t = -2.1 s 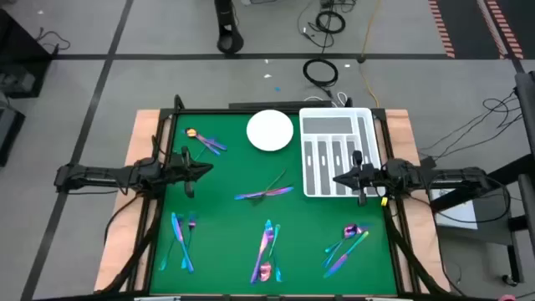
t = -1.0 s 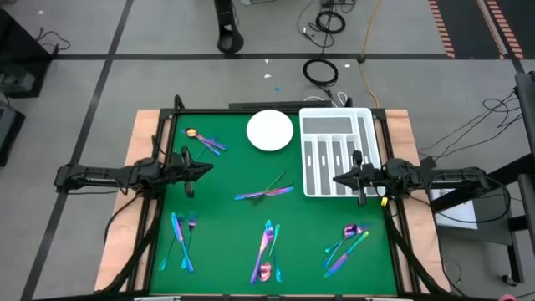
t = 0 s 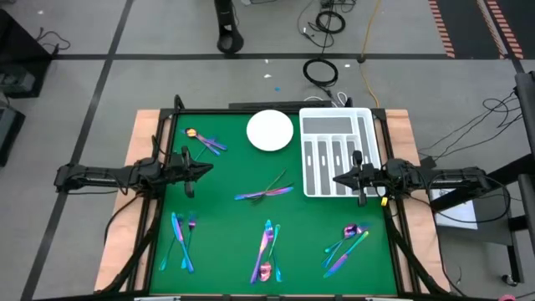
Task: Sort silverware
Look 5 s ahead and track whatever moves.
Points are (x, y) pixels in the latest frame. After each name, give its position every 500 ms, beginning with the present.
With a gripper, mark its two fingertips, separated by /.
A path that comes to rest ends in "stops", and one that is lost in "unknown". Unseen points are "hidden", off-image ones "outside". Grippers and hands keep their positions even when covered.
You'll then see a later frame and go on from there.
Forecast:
robot's left gripper: (213, 166)/(214, 167) (213, 166)/(214, 167) (213, 166)/(213, 167) (211, 166)/(211, 167) (220, 172)/(220, 173) (227, 181)/(227, 182) (222, 190)/(222, 191) stops
robot's right gripper: (333, 180)/(333, 180) (333, 180)/(333, 180) (333, 179)/(333, 179) (339, 171)/(339, 171) (325, 170)/(325, 168) (295, 185)/(294, 179) (278, 191)/(277, 185) (276, 187)/(274, 182) (273, 181)/(270, 177) (272, 185)/(270, 181) (271, 183)/(271, 182)

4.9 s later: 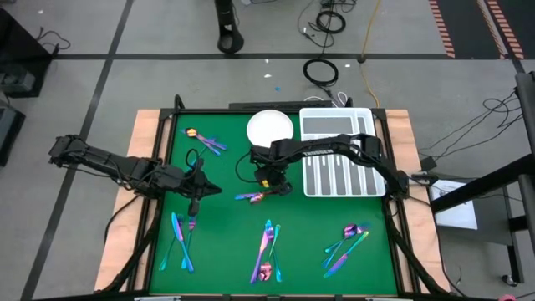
iridescent spoon: (271, 187) (267, 178) (273, 181) (267, 179) (304, 154) (337, 146) (353, 153) (357, 155) (358, 157) (356, 158) (354, 160)
robot's left gripper: (222, 190)/(222, 191) (222, 190)/(222, 191) (233, 188)/(233, 189) (254, 180)/(254, 190) (252, 177)/(253, 187) (248, 176)/(250, 186) (239, 178)/(242, 188) stops
robot's right gripper: (271, 184)/(270, 182) (270, 173)/(270, 173) (269, 186)/(269, 186) (262, 186)/(262, 186) (310, 148)/(310, 148) (336, 150)/(336, 150) (357, 153)/(357, 153) (364, 156)/(364, 156) (362, 157)/(362, 157) (357, 161)/(360, 158) (353, 160)/(359, 155)

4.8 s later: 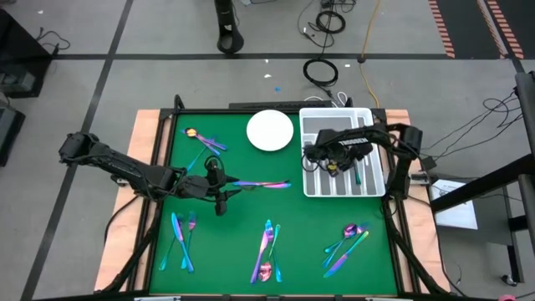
iridescent spoon: (339, 245) (339, 245) (339, 245) (339, 245) hidden hidden hidden hidden (326, 235) (283, 227) (247, 239)
robot's left gripper: (239, 180)/(242, 190) (241, 180)/(243, 190) (243, 180)/(245, 189) (241, 200)/(242, 210) (240, 204)/(240, 214) (241, 203)/(240, 214) (241, 203)/(240, 214) (241, 203)/(240, 214) (241, 203)/(240, 214) (247, 217)/(244, 229) (245, 236)/(237, 248)
robot's right gripper: (356, 164)/(362, 159) (330, 159)/(336, 154) (323, 204)/(330, 199) (333, 232)/(342, 231) (331, 247)/(340, 246) (336, 246)/(345, 246) (334, 247)/(342, 247) (337, 248)/(337, 248) (326, 241)/(326, 241) (279, 234)/(279, 234) (247, 245)/(247, 245)

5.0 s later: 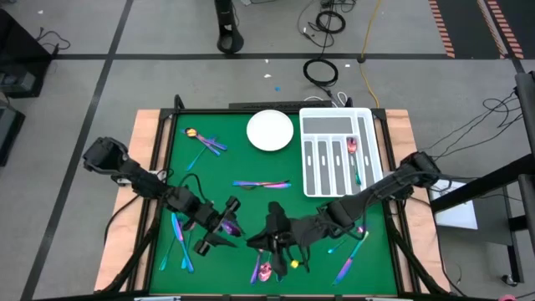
iridescent spoon: (247, 239) (238, 250) (232, 251) (230, 244) (238, 233) (247, 223) (247, 220) (251, 217) (278, 200) (333, 165) (352, 156)
robot's left gripper: (245, 236)/(237, 248) (241, 240)/(232, 251) (237, 242)/(228, 253) (233, 247)/(230, 250) (236, 243)/(236, 244) (251, 222)/(251, 222) (252, 218)/(252, 218) (253, 219)/(252, 220) (249, 213)/(245, 225) (237, 209)/(234, 222) (236, 200)/(234, 214)
robot's right gripper: (247, 245)/(247, 245) (238, 257)/(238, 257) (235, 249)/(235, 249) (234, 244)/(234, 244) (239, 240)/(239, 233) (254, 223)/(256, 214) (247, 224)/(249, 216) (248, 220)/(248, 220) (275, 198)/(275, 198) (332, 166)/(332, 166) (349, 171)/(349, 171)

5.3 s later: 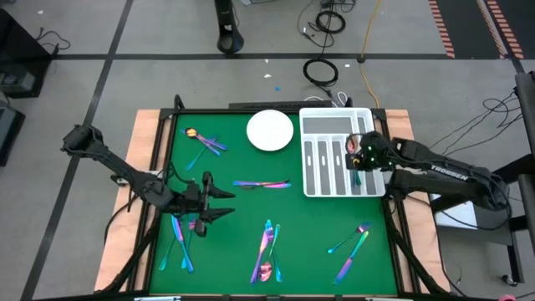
robot's left gripper: (236, 196)/(234, 210) (236, 198)/(236, 211) (237, 198)/(236, 212) (237, 198)/(236, 212) (236, 202)/(234, 215) (236, 205)/(234, 219) (237, 206)/(234, 220) (234, 208)/(233, 220) (225, 203)/(227, 214) stops
robot's right gripper: (351, 166)/(351, 166) (351, 167)/(351, 167) (350, 166)/(350, 166) (350, 167)/(353, 167) (346, 155)/(350, 155) (309, 171)/(312, 169) (281, 218)/(281, 214) (262, 257)/(260, 252) (260, 269)/(257, 265) (265, 266)/(262, 262) (268, 260)/(265, 257)

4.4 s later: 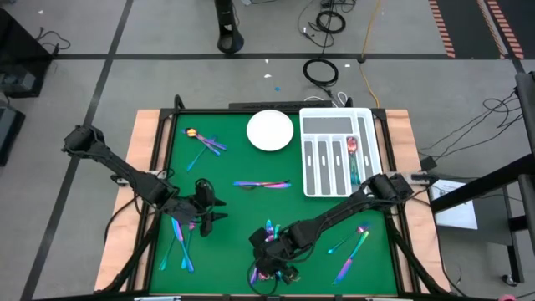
iridescent spoon: (270, 255) (270, 255) (270, 255) (267, 255) (253, 261) (238, 255) (274, 203) (309, 154) (337, 150) (348, 156) (354, 159)
robot's left gripper: (226, 205)/(228, 215) (227, 206)/(228, 216) (227, 206)/(228, 216) (227, 206)/(228, 216) (227, 206)/(228, 216) (226, 210)/(227, 221) (224, 216)/(224, 227) (225, 211)/(226, 222) stops
robot's right gripper: (265, 267)/(262, 263) (268, 261)/(265, 257) (270, 259)/(267, 256) (269, 256)/(268, 255) (246, 268)/(246, 268) (227, 265)/(227, 265) (269, 198)/(269, 198) (302, 152)/(302, 152) (335, 144)/(335, 144) (354, 151)/(354, 151) (355, 157)/(355, 157)

